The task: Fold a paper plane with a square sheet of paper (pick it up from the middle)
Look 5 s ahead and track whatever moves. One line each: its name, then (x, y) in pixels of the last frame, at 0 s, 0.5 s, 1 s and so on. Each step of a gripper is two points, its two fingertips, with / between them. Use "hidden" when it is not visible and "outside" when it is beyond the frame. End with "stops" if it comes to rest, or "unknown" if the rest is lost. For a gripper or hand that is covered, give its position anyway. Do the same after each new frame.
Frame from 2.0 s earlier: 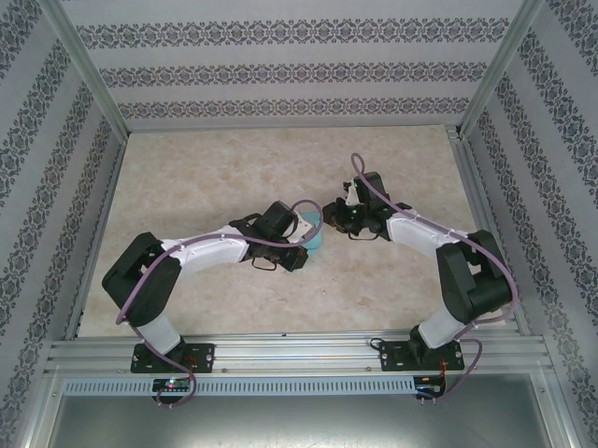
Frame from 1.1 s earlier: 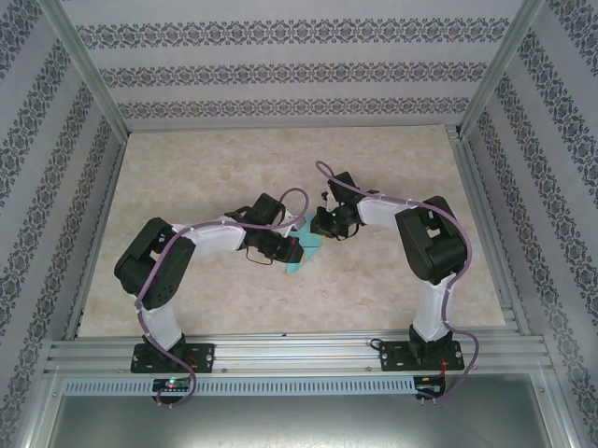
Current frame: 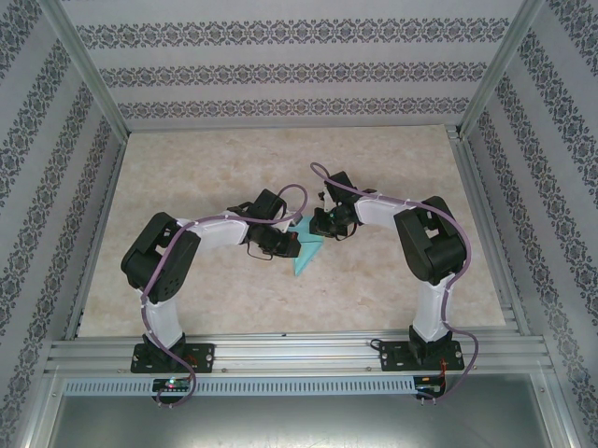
robot's right gripper: (312, 233)/(315, 233) (312, 233)/(315, 234) (312, 233)/(315, 234) (312, 233)/(315, 234) (312, 233)/(315, 234) (312, 233)/(315, 234) (312, 233)/(315, 234) (311, 232)/(315, 233) (320, 234)/(321, 234) (296, 260)/(296, 260) (297, 267)/(298, 267)

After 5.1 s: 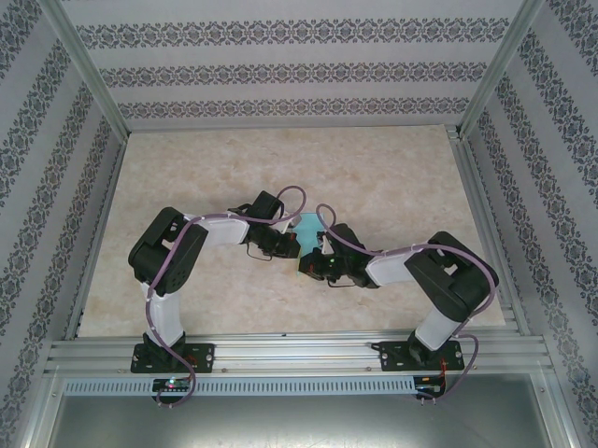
robot's left gripper: (299, 256)/(299, 256) (299, 255)/(299, 255) (299, 255)/(299, 255) (299, 255)/(299, 255) (299, 255)/(299, 255) (299, 255)/(299, 255) (299, 255)/(299, 255) (298, 255)/(299, 255) (298, 255)/(299, 255) (297, 255)/(299, 255) (292, 244)/(297, 244)
robot's right gripper: (298, 268)/(298, 268) (299, 268)/(300, 268) (306, 254)/(306, 254) (307, 259)/(307, 259) (310, 243)/(310, 243) (314, 247)/(314, 247) (318, 243)/(318, 243) (320, 234)/(321, 234) (321, 238)/(321, 238) (314, 245)/(314, 245) (314, 244)/(314, 245)

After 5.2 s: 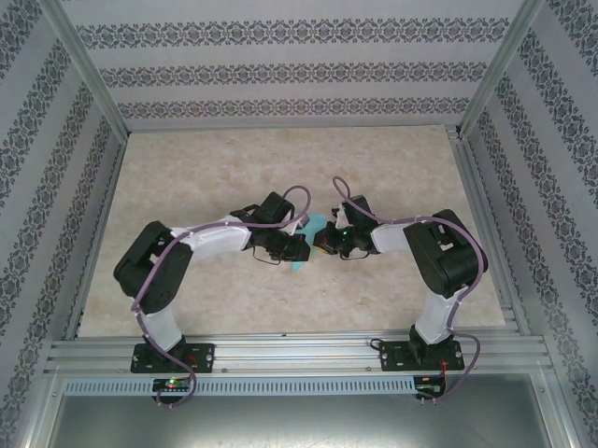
robot's left gripper: (307, 258)/(309, 258) (299, 265)/(300, 265) (297, 268)/(298, 268) (291, 274)/(292, 274) (283, 279)/(286, 279) (296, 267)/(298, 267) (296, 267)/(297, 267) (296, 267)/(296, 267) (297, 267)/(297, 267) (296, 268)/(296, 268) (292, 272)/(293, 272)

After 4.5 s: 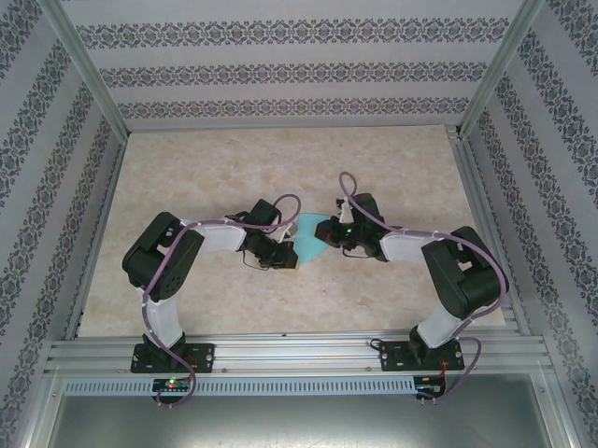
robot's left gripper: (296, 268)/(296, 268) (292, 272)/(293, 272) (293, 252)/(298, 252) (285, 254)/(294, 254) (293, 261)/(309, 268) (287, 256)/(301, 263) (285, 261)/(300, 270) (288, 264)/(297, 269) (290, 264)/(295, 267) (293, 266)/(294, 266) (303, 263)/(303, 263)
robot's right gripper: (315, 233)/(316, 233) (317, 243)/(320, 245) (325, 237)/(335, 245) (306, 233)/(316, 241) (307, 229)/(312, 233) (307, 229)/(312, 234) (308, 230)/(311, 233) (308, 230)/(310, 232) (308, 232)/(311, 234) (317, 221)/(324, 228) (321, 233)/(324, 235)

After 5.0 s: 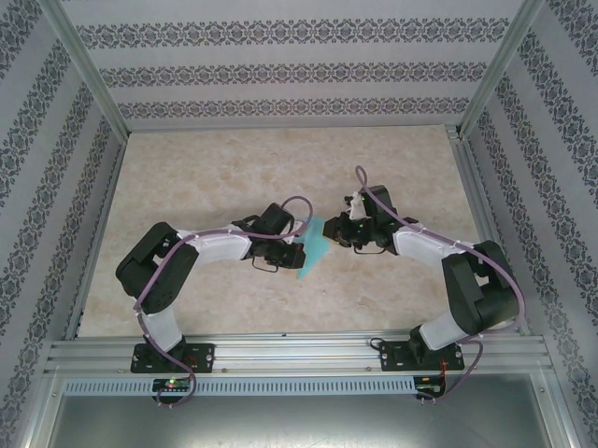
robot's left gripper: (303, 263)/(303, 263) (305, 262)/(305, 262) (302, 266)/(303, 265) (302, 264)/(302, 264) (301, 264)/(302, 264) (301, 264)/(302, 263) (298, 264)/(300, 263) (295, 266)/(296, 266) (294, 270)/(295, 270) (290, 280)/(292, 280) (300, 259)/(303, 258)
robot's right gripper: (321, 233)/(324, 235) (307, 243)/(309, 243) (304, 238)/(306, 239) (303, 240)/(305, 241) (301, 240)/(303, 241) stops

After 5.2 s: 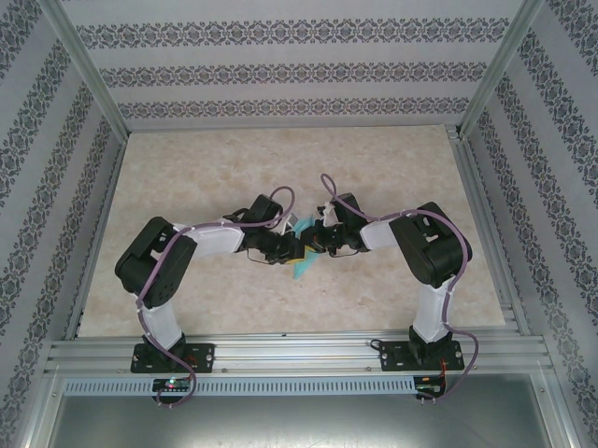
robot's left gripper: (303, 259)/(306, 258) (300, 270)/(302, 269) (293, 280)/(295, 280) (293, 269)/(297, 268) (301, 267)/(304, 266) (296, 274)/(298, 274) (286, 281)/(287, 280) (301, 261)/(302, 260) stops
robot's right gripper: (299, 243)/(300, 244) (299, 243)/(300, 244) (299, 243)/(300, 244) (300, 243)/(301, 244) (300, 242)/(302, 244) (300, 242)/(302, 244) (301, 242)/(302, 244) (303, 243)/(304, 244) (312, 239)/(314, 241) (302, 242)/(302, 242) (322, 231)/(322, 232)

